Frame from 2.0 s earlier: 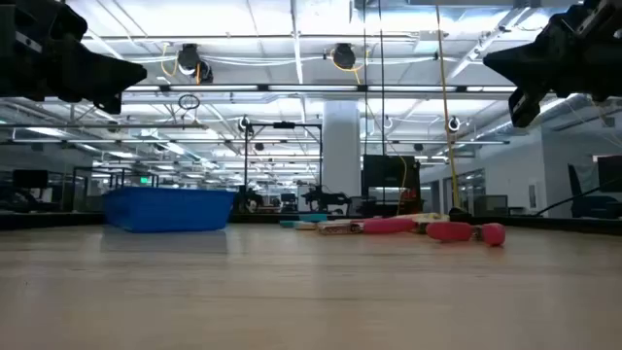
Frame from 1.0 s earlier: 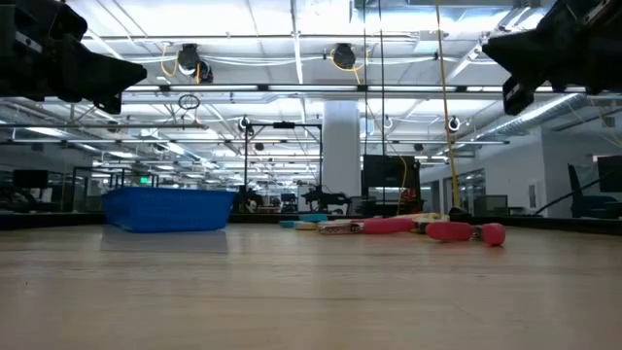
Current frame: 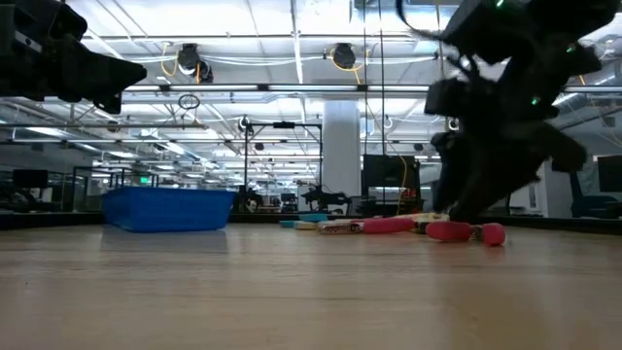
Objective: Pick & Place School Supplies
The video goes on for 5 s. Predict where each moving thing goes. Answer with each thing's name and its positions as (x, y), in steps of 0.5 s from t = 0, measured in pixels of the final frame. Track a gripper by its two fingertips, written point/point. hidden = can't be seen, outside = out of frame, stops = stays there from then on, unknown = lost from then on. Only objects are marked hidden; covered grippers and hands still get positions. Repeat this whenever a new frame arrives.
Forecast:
red-handled pliers: (465, 231) (457, 232) (418, 166) (379, 108) (341, 56) (339, 32) (342, 28) (350, 24) (348, 22) (336, 26) (259, 49)
robot's left gripper: (144, 73)/(141, 71) (144, 74)/(141, 71) (144, 74)/(141, 71) (143, 48)/(140, 45) (160, 72)/(160, 70) (213, 87)/(213, 73) (321, 68)/(333, 55) (357, 53)/(367, 36) (362, 47)/(370, 34) (356, 51)/(360, 45) (244, 78)/(250, 77)
robot's right gripper: (452, 220)/(434, 212) (451, 249)/(441, 243) (397, 199)/(394, 199) (329, 41)/(328, 44) (321, 29)/(321, 33) (326, 13)/(326, 17) (327, 11)/(327, 15) (327, 10)/(327, 14) (328, 7)/(328, 11) (328, 15)/(327, 26) (378, 45)/(375, 66)

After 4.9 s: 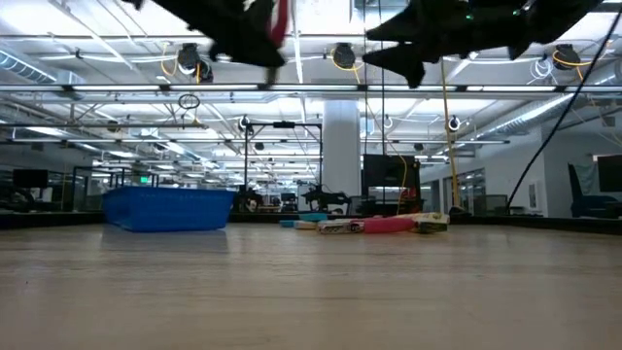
red-handled pliers: (276, 35) (190, 105) (172, 155) (165, 172) (160, 183) hidden hidden hidden hidden hidden hidden
red-handled pliers: (387, 220) (387, 220) (387, 220) (387, 220) (387, 220) (387, 220) (387, 220) (387, 220) (391, 217) (402, 212) (412, 209)
yellow crayon box: (423, 219) (423, 219) (423, 219) (423, 219) (423, 219) (423, 219) (423, 219) (423, 219) (427, 219) (438, 220) (444, 220)
robot's left gripper: (273, 69)/(279, 67) (181, 133)/(188, 133) (158, 171)/(165, 172) (141, 182)/(148, 186) (129, 185)/(141, 192) (146, 157)/(160, 163) (204, 51)/(209, 35) (213, 63)/(209, 44) stops
robot's right gripper: (366, 35)/(364, 56) (393, 73)/(389, 90) (395, 73)/(391, 90) (395, 74)/(391, 91) (395, 74)/(392, 91) (399, 90)/(395, 105) (403, 147)/(405, 152) (397, 176)/(404, 177) (387, 206)/(395, 205) (418, 221)/(425, 218) (433, 203)/(436, 203)

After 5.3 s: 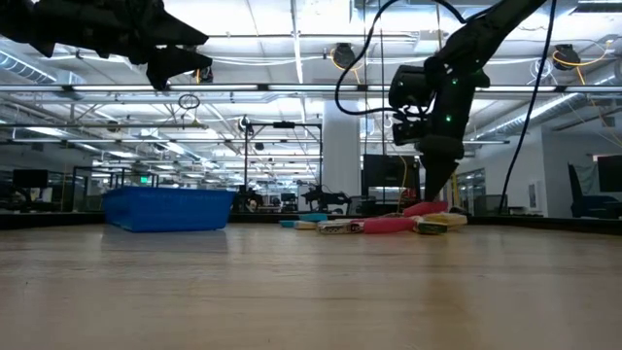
red-handled pliers: (416, 211) (416, 211) (415, 211) (411, 208) (377, 180) (344, 134) (320, 85) (336, 56) (346, 44) stops
robot's left gripper: (212, 62)/(208, 41) (212, 62)/(208, 41) (212, 62)/(208, 41) (212, 62)/(208, 41) (213, 61)/(210, 41) (214, 58)/(215, 39) (243, 45)/(243, 24) (260, 46)/(256, 16) (306, 35)/(310, 6) (327, 39)/(335, 15) (329, 42)/(337, 20)
robot's right gripper: (427, 200)/(427, 200) (422, 203)/(424, 200) (429, 214)/(430, 212) (425, 213)/(425, 212) (395, 190)/(396, 189) (340, 142)/(340, 142) (326, 99)/(327, 101) (349, 55)/(349, 57) stops

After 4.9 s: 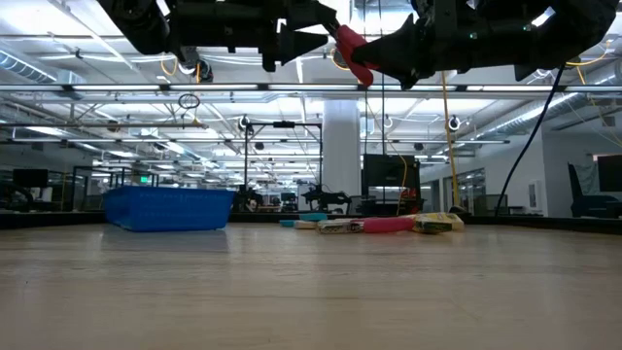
red-handled pliers: (346, 44) (346, 44) (346, 43) (345, 45) (341, 50) (306, 87) (200, 104) (159, 134) (147, 161) (144, 175) (148, 185)
robot's left gripper: (328, 40)/(336, 17) (333, 39)/(340, 19) (334, 34)/(339, 19) (334, 25)/(337, 14) (330, 29)/(334, 20) (300, 66)/(305, 61) (204, 82)/(211, 82) (173, 120)/(181, 123) (162, 149)/(169, 154) (161, 167)/(167, 172) (161, 180)/(168, 186)
robot's right gripper: (352, 54)/(351, 56) (351, 53)/(351, 56) (351, 54)/(351, 57) (351, 53)/(351, 56) (351, 61)/(353, 68) (361, 105)/(362, 115) (361, 109)/(363, 117) (361, 109)/(363, 117) (360, 104)/(361, 112) stops

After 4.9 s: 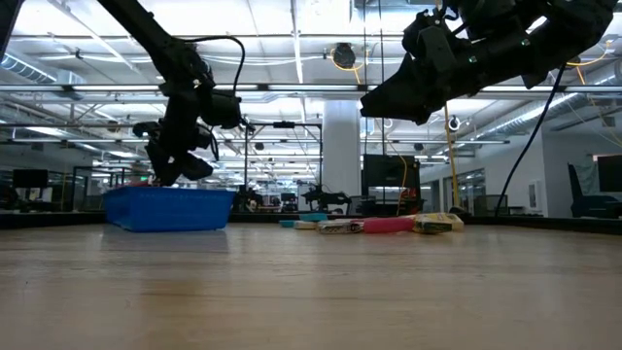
red-handled pliers: (368, 226) (368, 226) (368, 226) (369, 226) (369, 226) (375, 184) (387, 108) (399, 74) (400, 54) (394, 51) (392, 54)
yellow and green crayon box: (431, 227) (431, 227) (431, 227) (432, 227) (434, 227) (441, 226) (450, 226) stops
robot's left gripper: (161, 179)/(167, 185) (153, 179)/(166, 191) (154, 164)/(171, 176) (230, 104)/(245, 99) (280, 77)/(290, 65) (305, 65)/(313, 50) (329, 84)/(337, 71) (378, 60)/(383, 39) (381, 42)/(391, 24) (381, 37)/(391, 20) (384, 32)/(388, 25)
robot's right gripper: (360, 104)/(361, 112) (361, 106)/(362, 114) (384, 165)/(384, 167) (384, 226)/(385, 222) (396, 246)/(395, 244) (402, 226)/(401, 225) (413, 103)/(412, 103) (426, 79)/(425, 80) (405, 53)/(404, 55) (399, 53)/(398, 56) (399, 54)/(398, 57)

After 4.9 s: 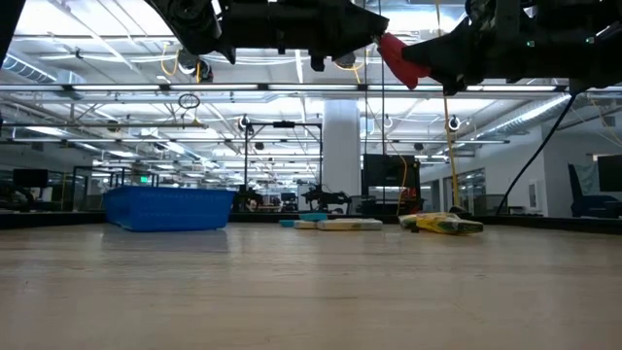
red-handled pliers: (394, 52) (385, 61) (340, 80) (252, 114) (176, 145) (137, 158) (136, 170) (136, 172) (135, 173) (136, 176) (140, 180)
robot's left gripper: (384, 32)/(388, 24) (380, 34)/(384, 27) (345, 62)/(350, 57) (248, 99)/(255, 98) (183, 131)/(190, 133) (149, 146)/(157, 150) (149, 163)/(155, 168) (147, 167)/(154, 172) stops
robot's right gripper: (399, 54)/(398, 57) (398, 60)/(395, 74) (404, 76)/(401, 92) stops

